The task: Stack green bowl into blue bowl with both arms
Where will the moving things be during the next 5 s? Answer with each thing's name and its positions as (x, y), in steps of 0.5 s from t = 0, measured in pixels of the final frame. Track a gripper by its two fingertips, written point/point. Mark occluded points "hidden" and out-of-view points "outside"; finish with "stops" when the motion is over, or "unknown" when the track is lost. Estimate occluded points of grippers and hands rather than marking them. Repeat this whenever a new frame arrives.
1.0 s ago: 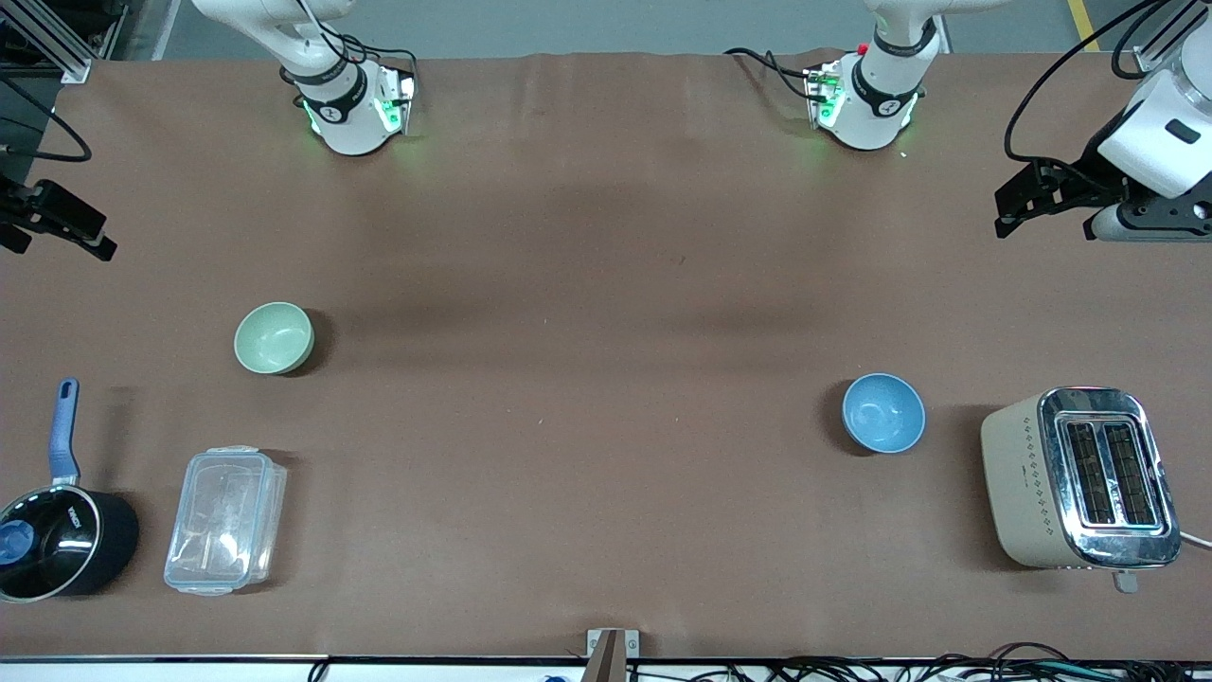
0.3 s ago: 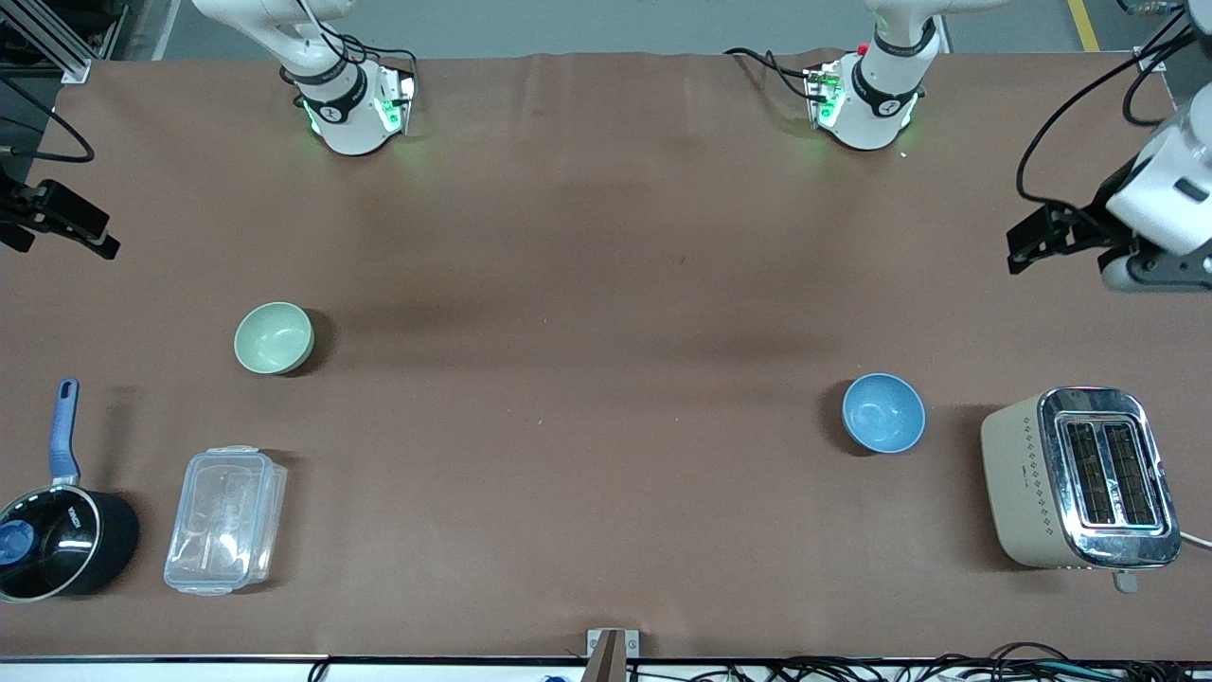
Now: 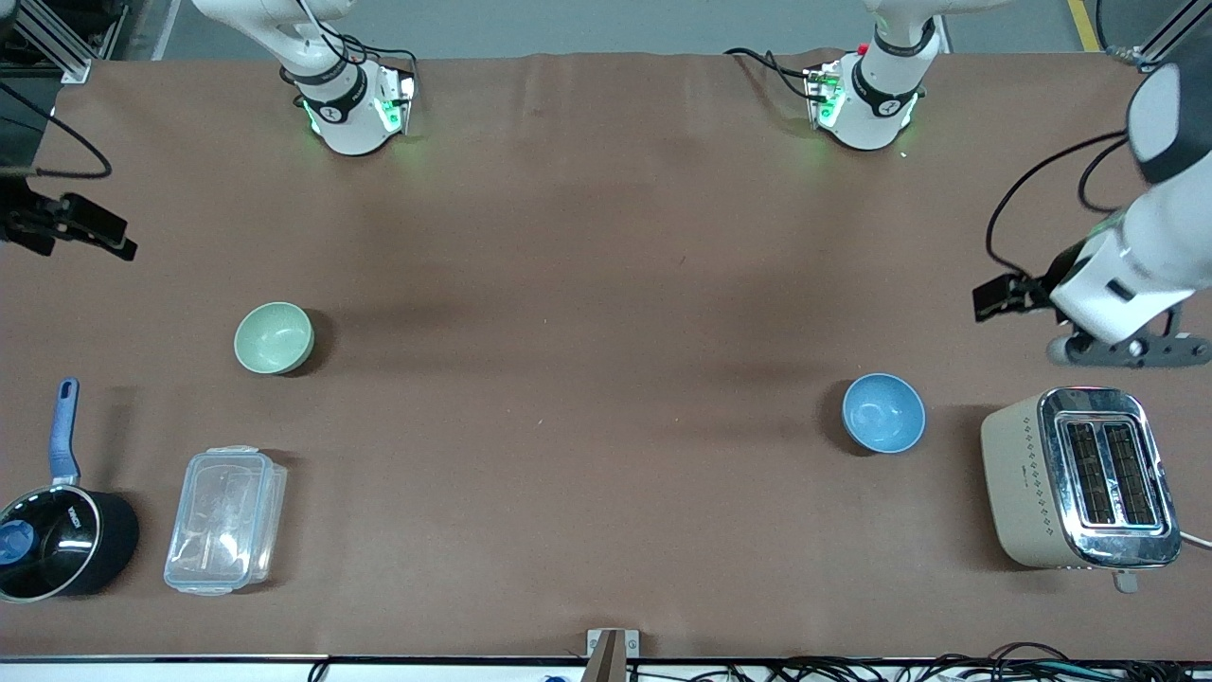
green bowl: (275, 337) (275, 337) (275, 337) (275, 337) (281, 327) (247, 315) (255, 318) (304, 326) (359, 331) (421, 340) (476, 340)
blue bowl: (882, 413) (882, 413) (882, 413) (882, 413) (879, 420) (841, 407) (745, 379) (624, 352) (568, 351) stops
robot's left gripper: (978, 319)/(1053, 320) (939, 373)/(1003, 373) (911, 399)/(963, 399) (890, 412)/(926, 412) (912, 423)/(915, 423) (880, 404)/(883, 403) (789, 374)/(791, 373) (642, 334)/(644, 333) (595, 342)/(597, 341) (591, 348)/(597, 346) (600, 379)/(641, 363)
robot's right gripper: (57, 253)/(132, 257) (173, 331)/(229, 329) (212, 338)/(262, 335) (237, 342)/(261, 340) (247, 331)/(252, 331) (205, 316)/(208, 315) (221, 319)/(224, 319) (250, 330)/(254, 330) (328, 321)/(331, 321) (385, 346)/(389, 346) (431, 346)/(434, 346)

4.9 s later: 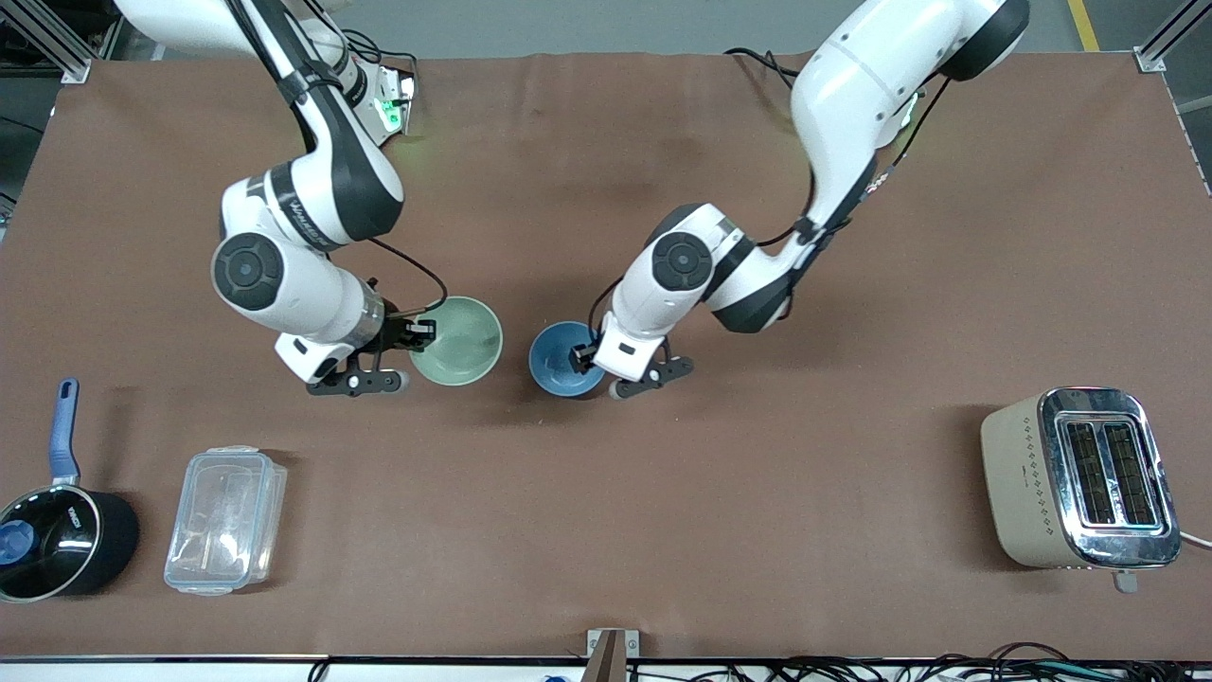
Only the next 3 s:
green bowl: (456, 341) (535, 336) (551, 342) (568, 348) stops
robot's left gripper: (581, 369)/(613, 357) (714, 383)/(772, 362) (876, 379)/(944, 363) (975, 332)/(1055, 322) (1000, 282)/(1082, 276) (1020, 245)/(1100, 239) (996, 243)/(1077, 241)
robot's right gripper: (416, 345)/(419, 345) (502, 337)/(505, 337) (534, 338)/(537, 338) (532, 346)/(535, 346) (524, 351)/(544, 352) (430, 345)/(486, 350) (163, 311)/(232, 321)

